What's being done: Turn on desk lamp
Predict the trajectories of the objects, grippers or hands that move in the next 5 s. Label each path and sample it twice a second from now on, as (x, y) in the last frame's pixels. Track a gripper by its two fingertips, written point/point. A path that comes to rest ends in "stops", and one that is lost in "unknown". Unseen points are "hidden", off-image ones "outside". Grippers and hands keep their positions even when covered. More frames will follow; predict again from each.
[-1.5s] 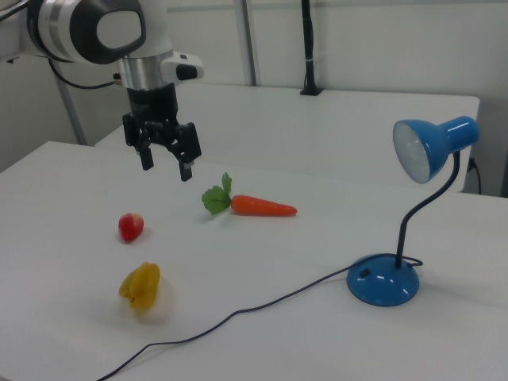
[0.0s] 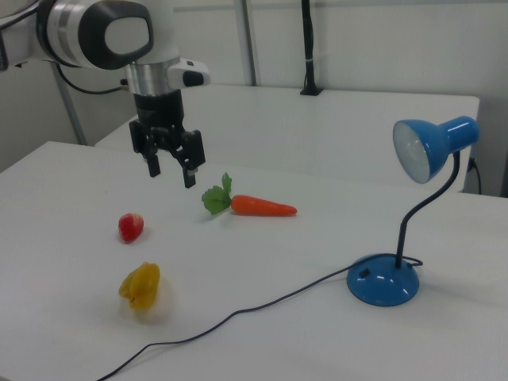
gripper: (190, 186)/(158, 176) (236, 187)/(232, 186) (285, 197)/(285, 197) (332, 227)/(332, 227) (350, 241)/(350, 241) (364, 259)/(364, 259) (368, 268)/(368, 268) stops

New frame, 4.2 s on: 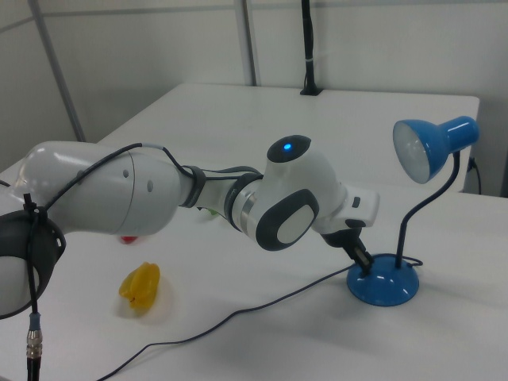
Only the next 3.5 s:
gripper: (368, 268)/(367, 268) (366, 267)/(366, 267) (367, 267)/(366, 266) (367, 266)/(367, 266) (367, 263)/(367, 263) (338, 226)/(338, 225) (252, 203)/(252, 203) (191, 199)/(182, 196)

